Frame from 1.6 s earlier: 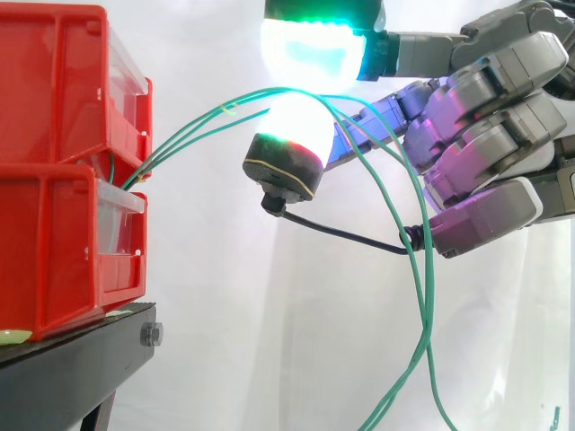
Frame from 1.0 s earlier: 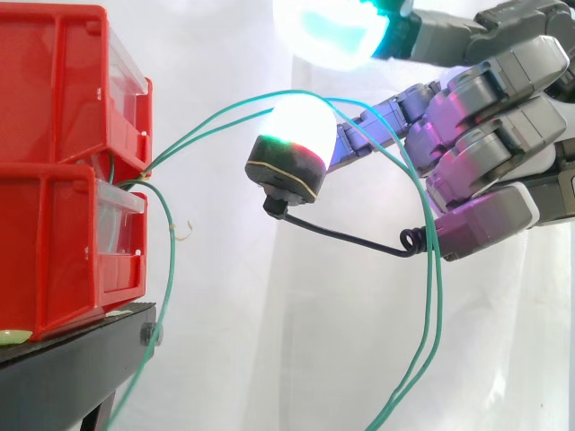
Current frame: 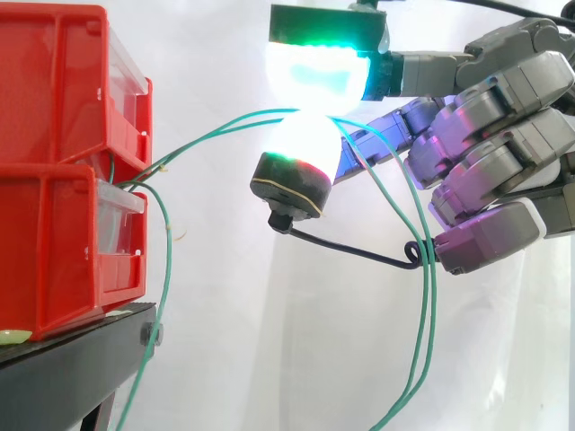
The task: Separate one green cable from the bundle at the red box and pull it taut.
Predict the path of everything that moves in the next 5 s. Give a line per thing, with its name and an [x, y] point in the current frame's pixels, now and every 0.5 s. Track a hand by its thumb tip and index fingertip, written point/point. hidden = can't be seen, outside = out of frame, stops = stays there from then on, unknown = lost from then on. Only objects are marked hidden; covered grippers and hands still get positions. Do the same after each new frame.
green cable: [374, 178] [374, 178] [375, 179] [376, 180] [376, 182] [376, 183] [375, 184] [375, 184] [377, 185] [377, 188] [372, 193]
green cable: [395, 155] [396, 155] [397, 155] [397, 154] [398, 158] [399, 159] [399, 159] [398, 160] [400, 160] [402, 166] [398, 178]
green cable: [166, 287] [168, 287] [170, 287] [172, 287] [174, 287] [181, 287] stops
robot hand with glowing fingertips: [310, 95]/[306, 127] [310, 85]/[308, 128] [310, 75]/[309, 128] [310, 65]/[310, 128] [311, 93]/[312, 133] [313, 90]/[313, 133] [313, 87]/[313, 133] [312, 98]/[314, 136] [312, 96]/[316, 134] [313, 92]/[319, 131] [314, 111]/[319, 133]

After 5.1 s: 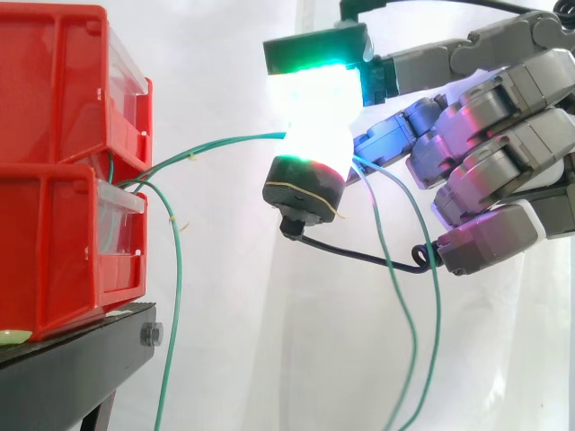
green cable: [372, 193] [382, 187] [386, 187] [386, 195] [367, 176] [355, 153] [401, 189] [407, 196] [395, 196] [388, 214] [372, 223]
green cable: [395, 179] [404, 175] [407, 181] [397, 191] [368, 175] [355, 155] [401, 187] [404, 192] [395, 192] [390, 209] [378, 218]
robot hand with glowing fingertips: [314, 110]/[320, 133] [325, 113]/[328, 138] [336, 131]/[336, 156] [356, 189]/[354, 207] [374, 223]/[373, 232] [377, 217]/[382, 221] [368, 214]/[363, 191] [397, 235]/[383, 199] [376, 229]/[369, 205] [389, 256]/[383, 249] [411, 285]/[401, 299]

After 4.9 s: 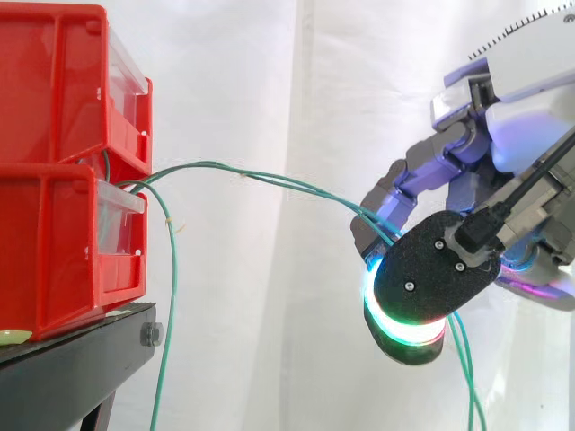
green cable: [371, 224] [375, 215] [373, 216] [376, 213] [382, 195] [378, 191] [376, 190] [376, 188] [378, 185] [382, 173] [381, 172]
green cable: [377, 218] [383, 216] [380, 222] [382, 217] [391, 201] [390, 200] [390, 198] [389, 196] [391, 192] [399, 179] [379, 195]
robot hand with glowing fingertips: [415, 295]/[404, 305] [394, 249]/[386, 272] [391, 248]/[384, 274] [400, 254]/[392, 274] [386, 207]/[378, 233] [373, 192]/[367, 220] [366, 184]/[360, 211] [364, 177]/[357, 204] [362, 168]/[355, 196] [356, 141]/[349, 173] [354, 132]/[350, 174]

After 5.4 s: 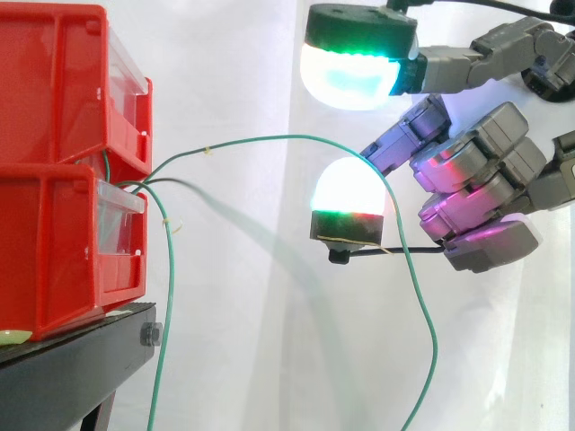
green cable: [371, 166] [370, 168] [372, 171] [384, 177] [381, 178] [381, 179] [381, 180] [378, 205] [381, 227] [414, 204] [426, 177]
green cable: [294, 261] [246, 273] [209, 282] [212, 281] [207, 283] [204, 283] [204, 283] [201, 284] [199, 285] [197, 285] [193, 285]
robot hand with glowing fingertips: [344, 92]/[349, 174] [345, 106]/[350, 178] [345, 122]/[352, 181] [346, 141]/[356, 181] [354, 149]/[357, 185] [356, 154]/[357, 188] [356, 155]/[357, 189] [392, 198]/[394, 233] [433, 235]/[435, 271] [461, 205]/[463, 242] [508, 178]/[507, 213]

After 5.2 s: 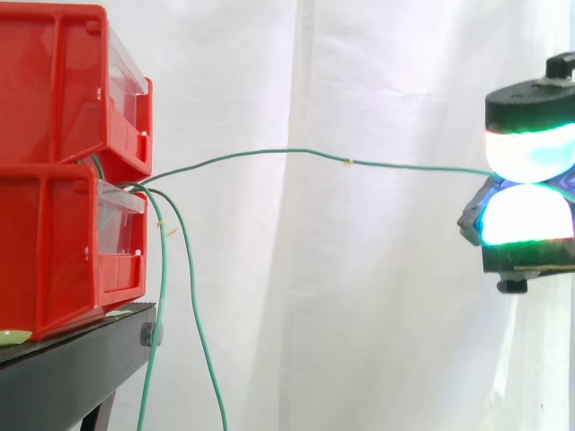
green cable: [427, 168] [427, 145] [433, 127] [463, 66] [458, 55] stops
robot hand with glowing fingertips: [527, 168]/[525, 202] [528, 136]/[526, 173] [514, 117]/[510, 154] [463, 47]/[454, 84] [456, 38]/[446, 73] stops

